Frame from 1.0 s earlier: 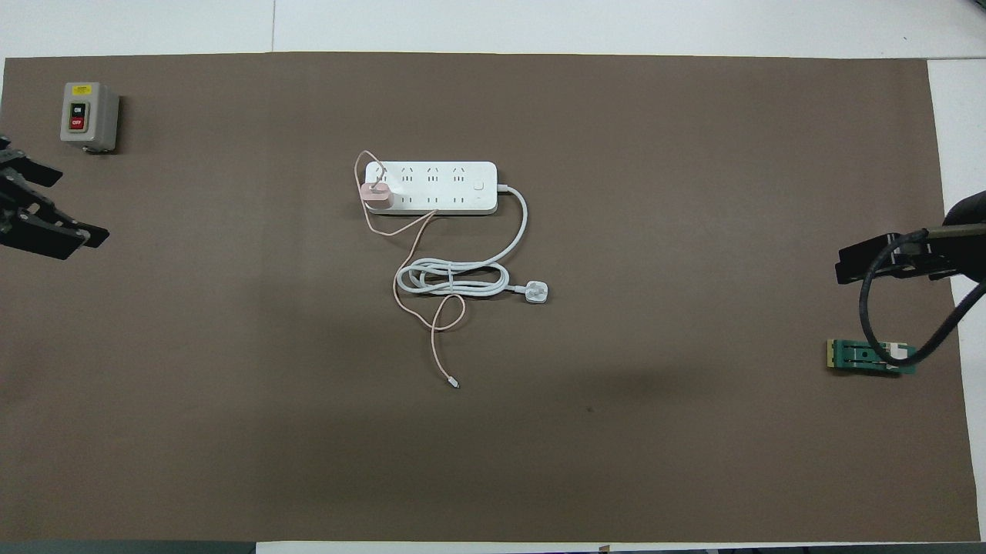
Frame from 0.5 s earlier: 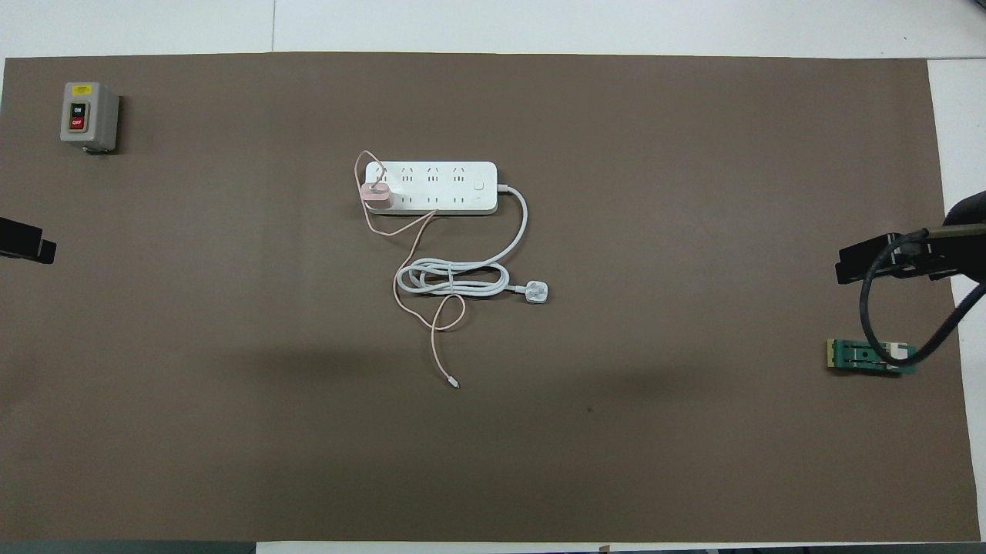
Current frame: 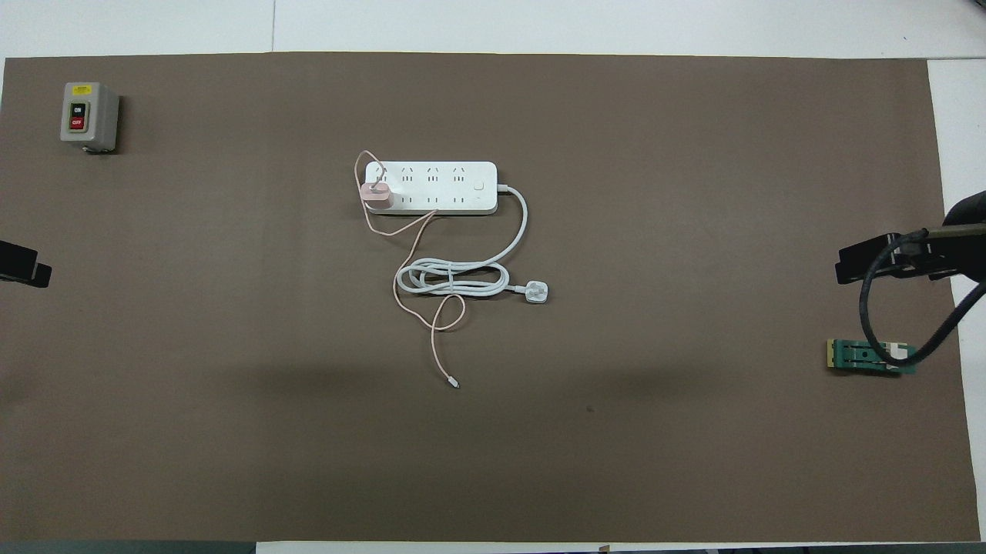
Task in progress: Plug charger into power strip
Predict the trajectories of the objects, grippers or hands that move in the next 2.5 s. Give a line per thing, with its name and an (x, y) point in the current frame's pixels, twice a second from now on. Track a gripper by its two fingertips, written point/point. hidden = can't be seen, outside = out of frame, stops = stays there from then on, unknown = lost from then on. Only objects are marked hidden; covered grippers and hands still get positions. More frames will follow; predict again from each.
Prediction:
robot's left gripper: (34, 280)/outside (49, 287)/outside (66, 270)/outside (62, 257)/outside (59, 244)/outside (52, 244)/outside

